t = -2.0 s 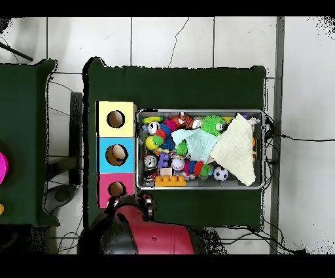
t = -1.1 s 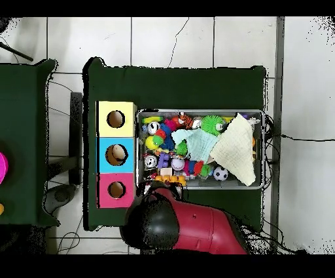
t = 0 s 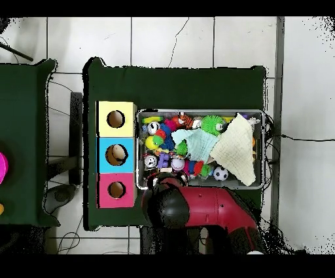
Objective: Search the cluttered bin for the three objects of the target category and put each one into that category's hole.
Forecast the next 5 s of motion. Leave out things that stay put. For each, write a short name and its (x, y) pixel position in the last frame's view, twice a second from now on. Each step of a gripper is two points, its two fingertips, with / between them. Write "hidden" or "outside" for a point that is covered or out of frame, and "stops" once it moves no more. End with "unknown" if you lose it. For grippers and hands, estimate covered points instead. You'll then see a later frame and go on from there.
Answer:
gripper: (163, 173)/(174, 171) (158, 174)/(169, 171) (162, 169)/(172, 166) (163, 169)/(174, 166) (162, 169)/(172, 165) (162, 165)/(172, 161) (165, 161)/(174, 157) (166, 159)/(175, 155) (165, 158)/(174, 154) stops

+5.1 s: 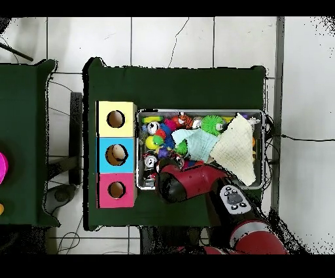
purple toy block: (163, 154) (165, 155) (164, 161) (167, 164) stops
gripper: (163, 156)/(172, 152) (165, 156)/(174, 152) (174, 164)/(183, 160) (176, 175)/(186, 171) (173, 180)/(183, 176) (180, 183)/(190, 179) (188, 184)/(198, 181) (180, 187)/(189, 183) (180, 184)/(190, 181) (181, 181)/(191, 177) (168, 183)/(177, 179)

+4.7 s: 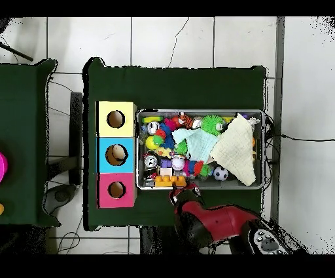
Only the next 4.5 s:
long orange toy block: (170, 181) (167, 179) (164, 178) (164, 177) (164, 176) (164, 176) (164, 174) (163, 172) stops
gripper: (177, 181)/(187, 177) (167, 183)/(176, 179) (164, 181)/(173, 177) (165, 179)/(174, 176) (166, 177)/(176, 174) (166, 178)/(176, 176) (167, 176)/(177, 174) (165, 172)/(175, 171) (165, 161)/(175, 160) (166, 153)/(176, 152)

